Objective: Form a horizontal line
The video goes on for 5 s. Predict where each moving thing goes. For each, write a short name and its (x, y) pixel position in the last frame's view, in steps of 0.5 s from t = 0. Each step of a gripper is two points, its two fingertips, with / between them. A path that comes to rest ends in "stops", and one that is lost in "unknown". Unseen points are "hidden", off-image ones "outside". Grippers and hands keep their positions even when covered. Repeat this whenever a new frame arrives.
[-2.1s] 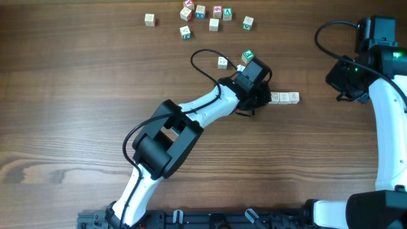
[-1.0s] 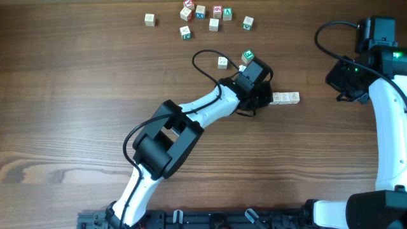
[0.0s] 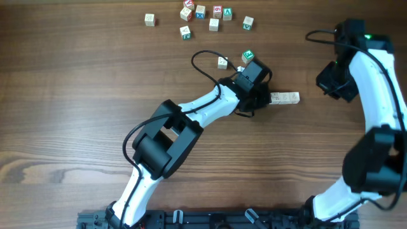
left gripper: (266, 98)/(267, 101) (257, 97)/(259, 99) (254, 96)/(255, 99) (253, 96)/(255, 99) (253, 96)/(255, 99) (253, 96)/(255, 99) (253, 96)/(255, 99) (253, 96)/(255, 99) (253, 96)/(255, 99) (253, 96)/(255, 99) (246, 96)/(248, 98)
right gripper: (322, 87)/(324, 90) (320, 91)/(322, 93) (317, 94)/(318, 96) (312, 97)/(314, 99) (308, 99)/(310, 101) (304, 98)/(306, 100) (301, 97)/(302, 100) (300, 97)/(301, 100) (298, 97)/(300, 100) (302, 87)/(304, 89) (299, 72)/(301, 75)

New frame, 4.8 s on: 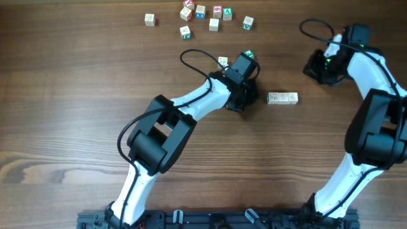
left gripper: (253, 96)/(255, 99) (235, 95)/(238, 97) (218, 94)/(220, 96) (214, 94)/(217, 96) (214, 94)/(217, 96) (214, 94)/(217, 96) (214, 94)/(217, 96) (214, 94)/(217, 96) (212, 91)/(215, 93) (206, 84)/(211, 89) (193, 81)/(214, 105)
right gripper: (304, 71)/(306, 73) (290, 75)/(293, 77) (277, 79)/(279, 81) (274, 85)/(277, 87) (275, 90)/(277, 91) (275, 91)/(278, 92) (276, 89)/(279, 91) (289, 81)/(292, 83) (317, 73)/(319, 76) (349, 74)/(353, 77) (356, 91)/(363, 88)

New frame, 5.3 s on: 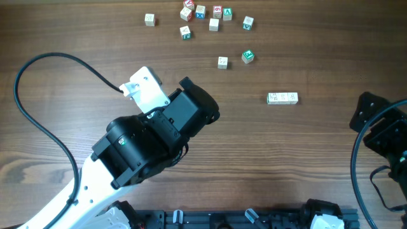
left gripper: (186, 80)/(215, 114) (186, 80)/(215, 114) (186, 80)/(215, 114) (186, 80)/(215, 114) (186, 80)/(215, 114) (185, 80)/(215, 115) (185, 77)/(215, 108) (170, 59)/(193, 75) (110, 92)/(130, 80) (93, 117)/(119, 103) (92, 120)/(116, 111)
right gripper: (360, 102)/(369, 95) (343, 118)/(373, 106) (325, 134)/(377, 116) (296, 122)/(337, 109) (290, 117)/(323, 111) (290, 117)/(321, 114) stops

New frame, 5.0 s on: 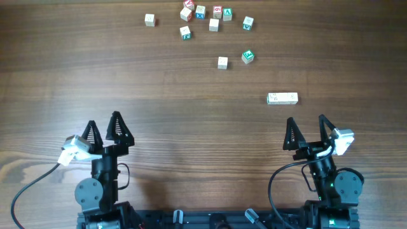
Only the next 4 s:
left gripper: (92, 120)/(116, 111) (97, 123)/(127, 115) stops

